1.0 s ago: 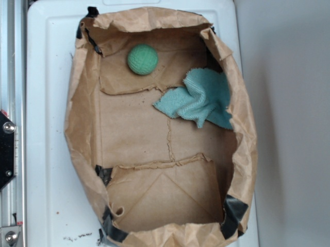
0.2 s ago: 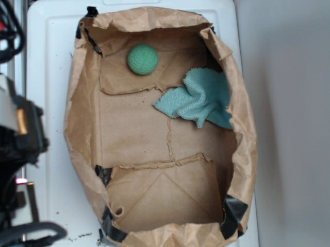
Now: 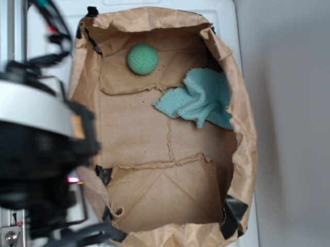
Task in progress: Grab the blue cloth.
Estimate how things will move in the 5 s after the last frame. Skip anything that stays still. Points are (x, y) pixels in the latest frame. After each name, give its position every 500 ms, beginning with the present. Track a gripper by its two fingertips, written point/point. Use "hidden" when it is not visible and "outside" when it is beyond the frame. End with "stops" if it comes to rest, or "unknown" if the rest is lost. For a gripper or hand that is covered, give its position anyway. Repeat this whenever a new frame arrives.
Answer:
black robot gripper: (44, 116)/(41, 183) (141, 99)/(142, 168) (184, 95)/(186, 167) (186, 95)/(188, 168) (187, 95)/(189, 168) (194, 92)/(196, 162) (202, 89)/(200, 153) (212, 91)/(201, 146) (202, 103)/(195, 133) (184, 108)/(182, 129) (171, 105)/(171, 131)

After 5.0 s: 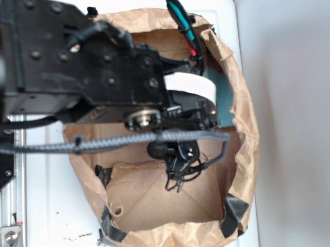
blue cloth: (199, 98) (199, 98) (199, 98) (199, 98) hidden hidden (199, 98) (199, 98) (199, 97) (196, 102) (185, 119)
black robot gripper: (171, 105)/(171, 131) (180, 95)/(180, 143) (192, 82)/(194, 153) (199, 81)/(202, 152) (201, 80)/(204, 151) (199, 74)/(200, 143) (197, 68)/(195, 134) (198, 78)/(197, 116) (200, 89)/(199, 102) (196, 93)/(196, 105) (181, 103)/(180, 116)

